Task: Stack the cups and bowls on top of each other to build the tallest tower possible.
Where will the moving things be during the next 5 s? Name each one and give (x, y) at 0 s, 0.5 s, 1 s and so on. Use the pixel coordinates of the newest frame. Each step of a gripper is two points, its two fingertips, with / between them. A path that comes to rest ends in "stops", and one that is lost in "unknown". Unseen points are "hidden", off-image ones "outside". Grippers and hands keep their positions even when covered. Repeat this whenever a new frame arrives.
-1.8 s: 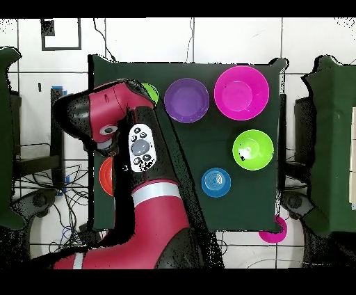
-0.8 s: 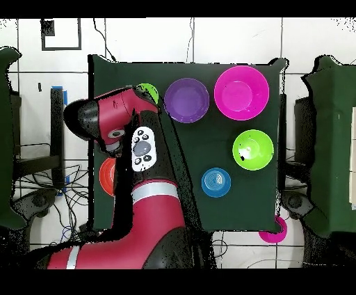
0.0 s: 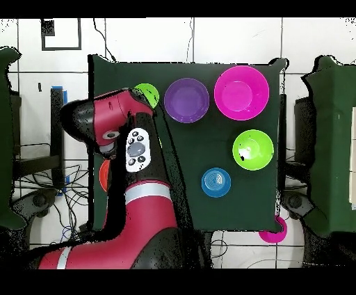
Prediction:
gripper: (131, 158)/(133, 158) (129, 161)/(139, 158) (132, 159)/(143, 157) (131, 158)/(141, 155) (127, 153)/(138, 150) (128, 150)/(139, 147) (136, 145)/(147, 143) (178, 129)/(192, 130) (219, 110)/(232, 113) (209, 97)/(221, 99) (187, 121)/(199, 123)

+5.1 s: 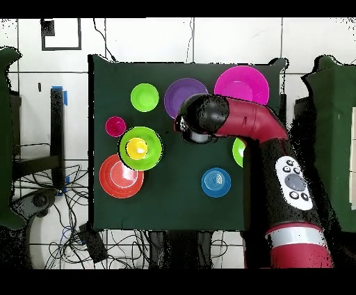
blue translucent cup: (216, 182) (216, 182) (216, 182) (216, 182) hidden (222, 185) (222, 185) (224, 186) hidden (224, 186) (222, 187)
gripper: (185, 127)/(197, 129) (183, 157)/(195, 157) (186, 169)/(198, 169) (194, 169)/(205, 168) (195, 176)/(203, 175) (196, 183)/(196, 183) (195, 185)/(203, 184) (198, 182)/(208, 181) (206, 175)/(217, 174) (206, 180)/(217, 179) (203, 187)/(213, 186)

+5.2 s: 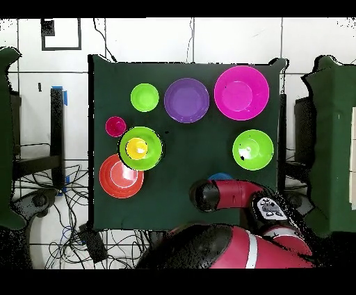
blue translucent cup: (221, 187) (224, 188) (226, 185) hidden hidden (212, 147) hidden hidden (155, 143) (148, 146) (141, 147)
gripper: (203, 191)/(211, 190) (210, 191)/(210, 191) (213, 188)/(213, 188) (210, 186)/(210, 186) (209, 174)/(209, 174) (203, 156)/(203, 156) (190, 147)/(190, 147) (168, 147)/(168, 147) (145, 150)/(145, 150) (134, 150)/(134, 150) (127, 150)/(127, 150)

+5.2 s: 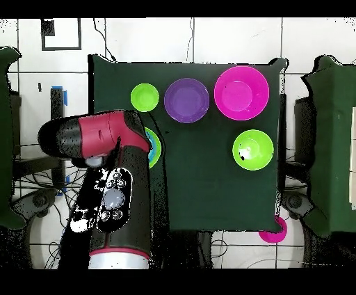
blue translucent cup: (139, 147) (139, 148) (138, 149) (133, 151) (130, 151) (130, 151) (131, 152) (130, 153) (130, 153) (133, 154) (137, 154)
gripper: (125, 149)/(125, 149) (126, 149)/(126, 149) (126, 152)/(126, 152) (120, 152)/(120, 152) (116, 153)/(116, 153) (116, 153)/(116, 153) (117, 154)/(117, 154) (118, 154)/(120, 154) (114, 153)/(125, 154) (121, 153)/(123, 153) (123, 153)/(123, 153)

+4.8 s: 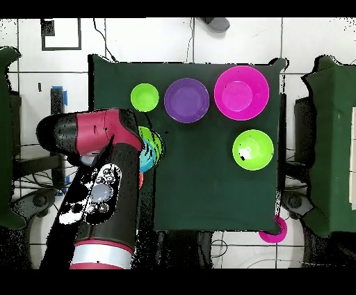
gripper: (123, 153)/(123, 153) (123, 153)/(123, 153) (123, 153)/(123, 153) (123, 153)/(123, 153) (122, 151)/(122, 151) (119, 151)/(120, 151) (112, 148)/(124, 150) (112, 148)/(124, 150) (108, 140)/(120, 143) (116, 128)/(129, 132) (180, 123)/(194, 129)

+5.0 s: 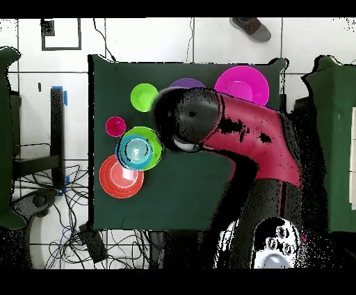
gripper: (185, 123)/(199, 130) (225, 129)/(238, 134) (216, 126)/(229, 131) (204, 131)/(216, 134) (200, 136)/(211, 139) (196, 130)/(207, 132) (195, 117)/(206, 119) (191, 110)/(202, 112) (187, 109)/(198, 111) (185, 117)/(195, 119) (191, 120)/(201, 121)

